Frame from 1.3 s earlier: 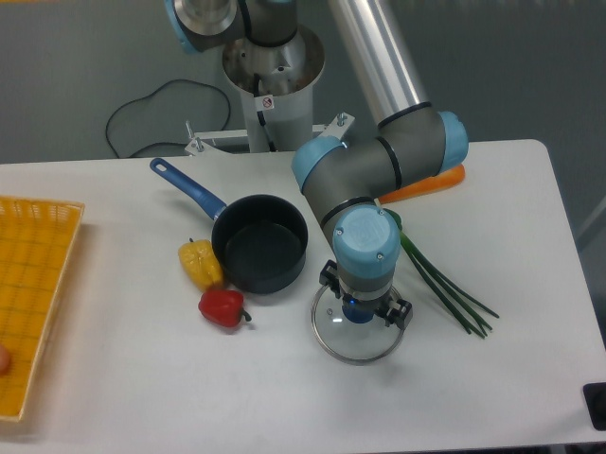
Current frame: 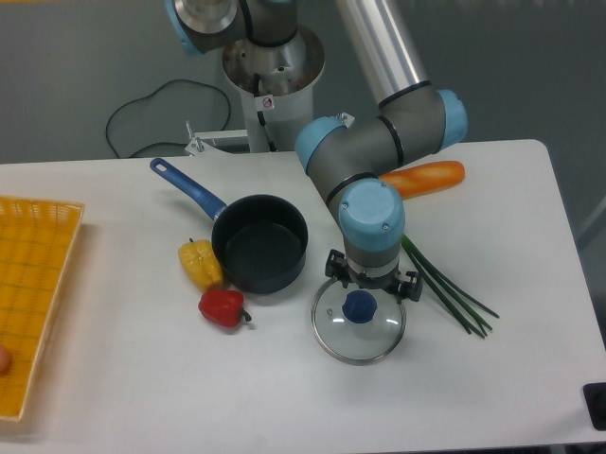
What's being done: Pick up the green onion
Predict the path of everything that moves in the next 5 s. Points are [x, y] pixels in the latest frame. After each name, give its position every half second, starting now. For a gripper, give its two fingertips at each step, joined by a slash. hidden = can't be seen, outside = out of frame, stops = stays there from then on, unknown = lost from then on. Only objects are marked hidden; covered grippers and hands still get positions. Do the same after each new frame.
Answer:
gripper: [396, 296]/[347, 282] [413, 274]/[362, 273] [424, 244]/[375, 253] [443, 246]/[397, 263] [460, 231]/[420, 255] [471, 233]/[431, 258] [452, 238]/[414, 263] [440, 247]/[404, 271] [428, 253]/[402, 270] [423, 254]/[397, 271] [421, 252]/[395, 269]

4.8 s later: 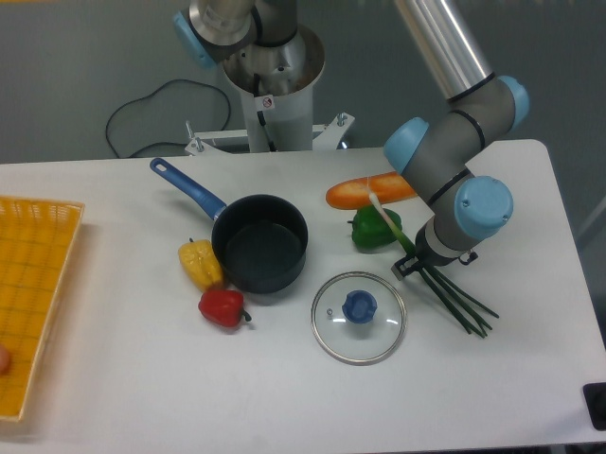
green onion: [438, 274] [438, 274] [438, 274] [438, 274] [438, 274] [437, 275] [439, 275] [441, 275] [425, 280] [392, 289] [359, 295]
gripper: [429, 256]/[403, 273] [418, 244]/[391, 261] [411, 237]/[382, 253] [405, 236]/[377, 251] [402, 235]/[380, 247] [407, 238]/[392, 246] [405, 243]/[405, 243] [416, 234]/[416, 234] [401, 248]/[401, 248] [393, 247]/[393, 247] [373, 260]/[373, 260]

